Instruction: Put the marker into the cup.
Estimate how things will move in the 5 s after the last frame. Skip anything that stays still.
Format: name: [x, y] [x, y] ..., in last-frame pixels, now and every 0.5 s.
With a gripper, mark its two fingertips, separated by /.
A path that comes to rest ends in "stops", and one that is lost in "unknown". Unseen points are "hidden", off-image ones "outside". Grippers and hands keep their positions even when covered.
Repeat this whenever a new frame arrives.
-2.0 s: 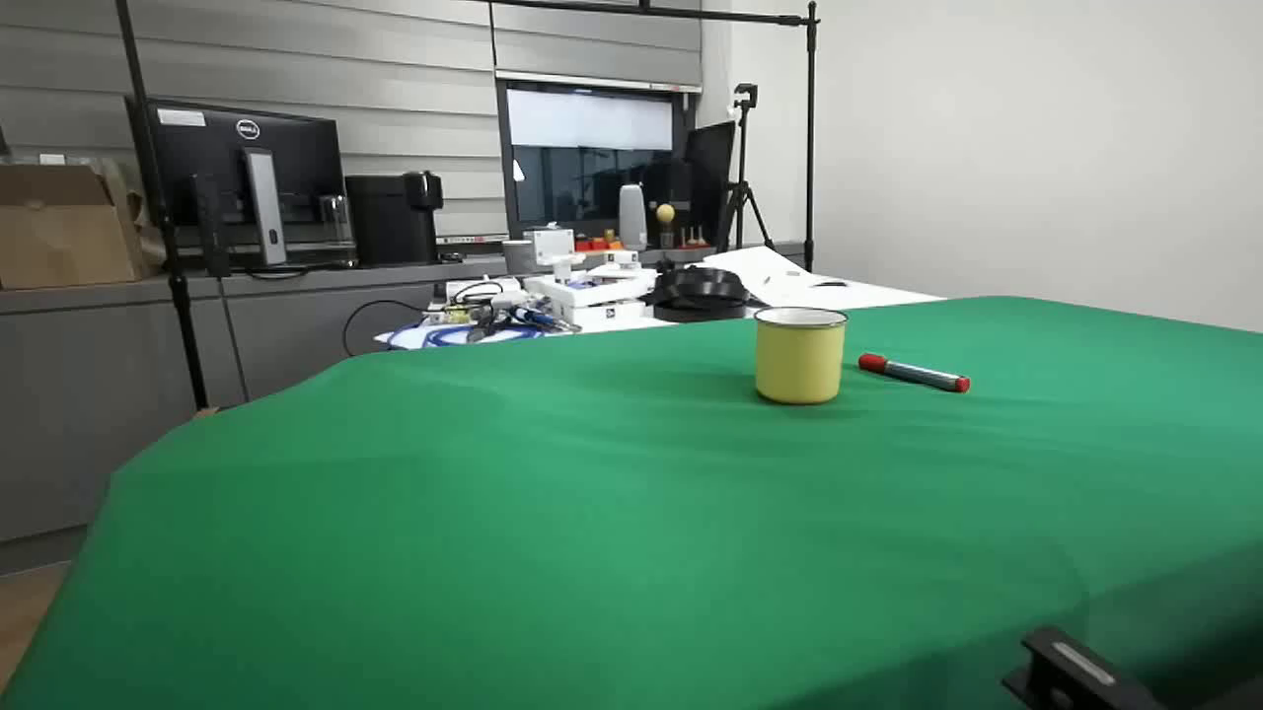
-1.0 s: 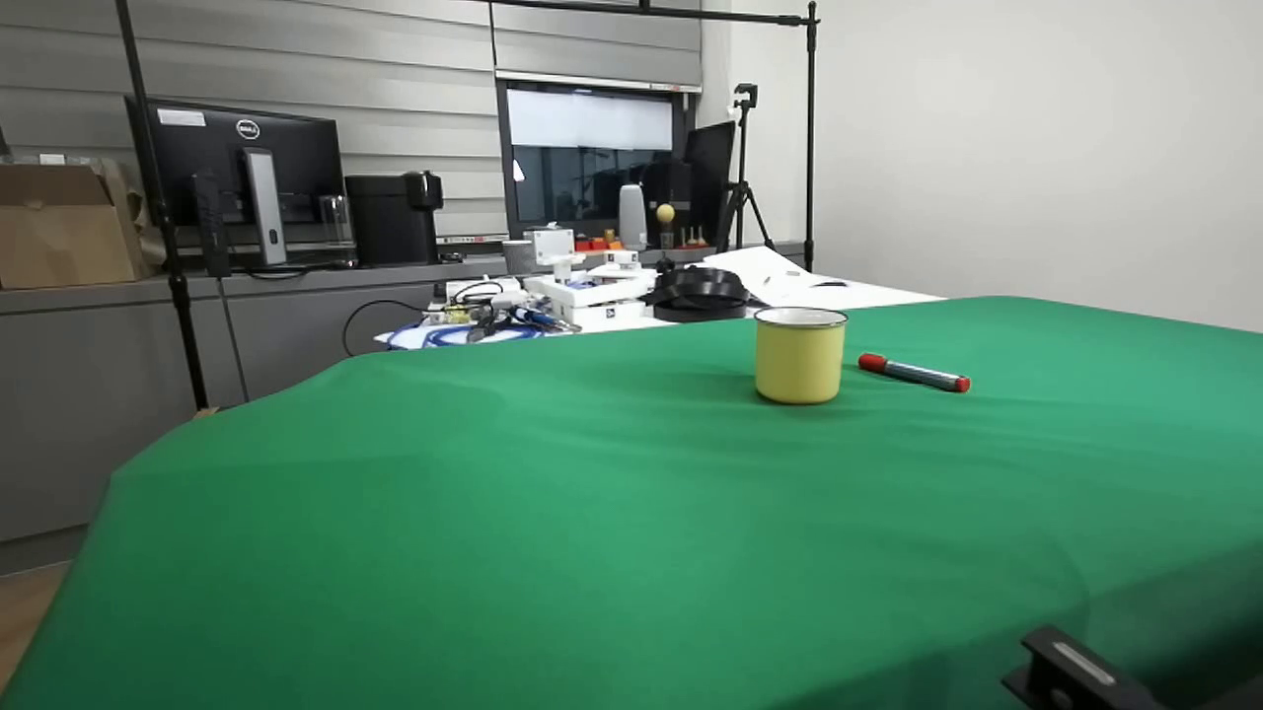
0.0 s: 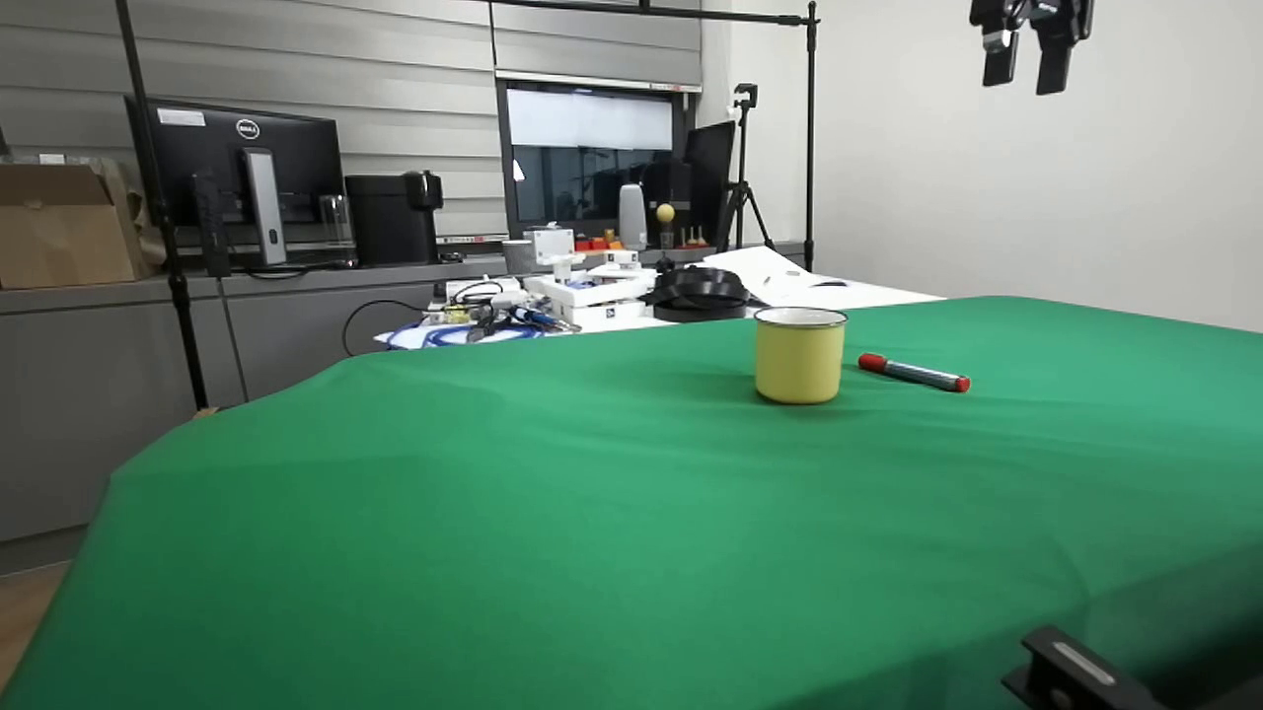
gripper: [1046, 91]/[999, 84] [1003, 147]/[956, 145] [1005, 139]/[957, 137] [981, 171]/[934, 172] [942, 282]/[899, 290] [926, 353]/[885, 365] [936, 355]/[896, 367] [946, 358]/[911, 368] [938, 367]/[925, 371] [931, 365]/[929, 366] [941, 368]/[917, 373]

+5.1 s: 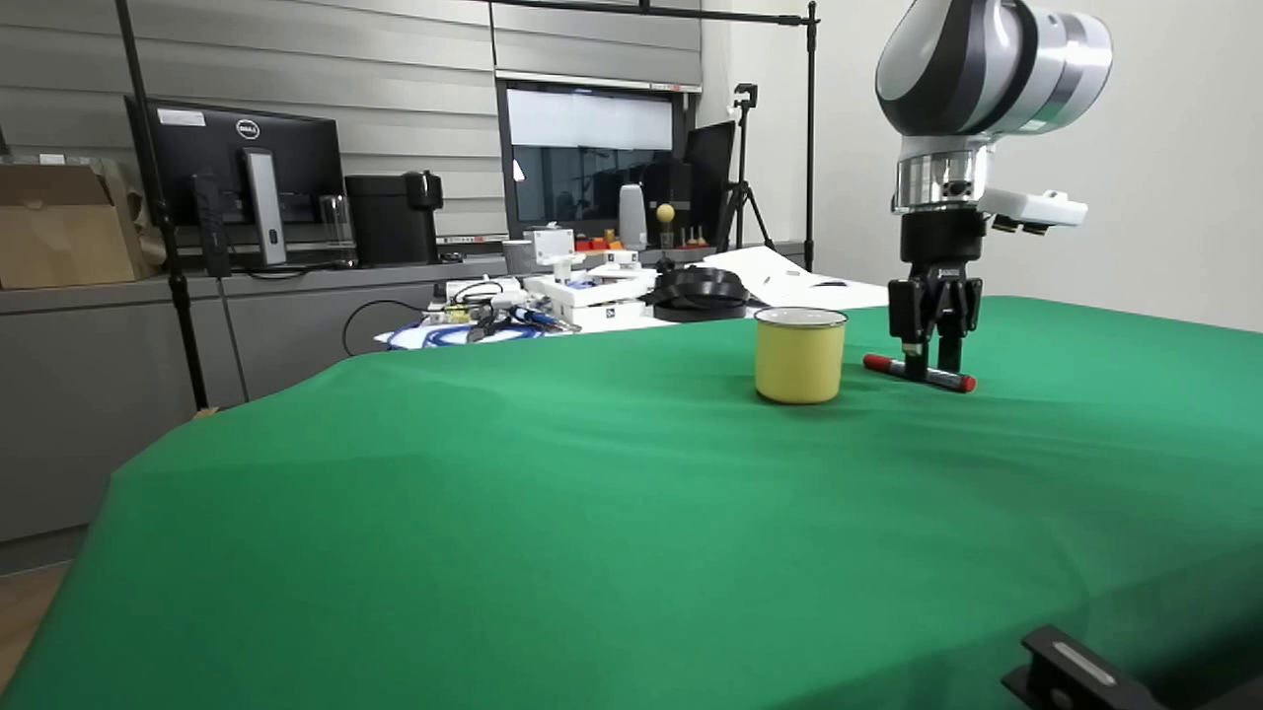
gray marker with red cap: [920, 375] [915, 375] [916, 362] [925, 319] [910, 284] [882, 269] [864, 242] [847, 218] [846, 240] [826, 286] [807, 337]
gripper: [946, 369]/[916, 376] [945, 378]/[925, 383] [944, 379]/[934, 381] [958, 323]/[944, 321] [953, 265]/[938, 263] [889, 279]/[873, 277] [858, 240]/[841, 239] [874, 200]/[857, 198] [873, 219]/[856, 217] [848, 266]/[831, 264] [836, 251]/[790, 243]

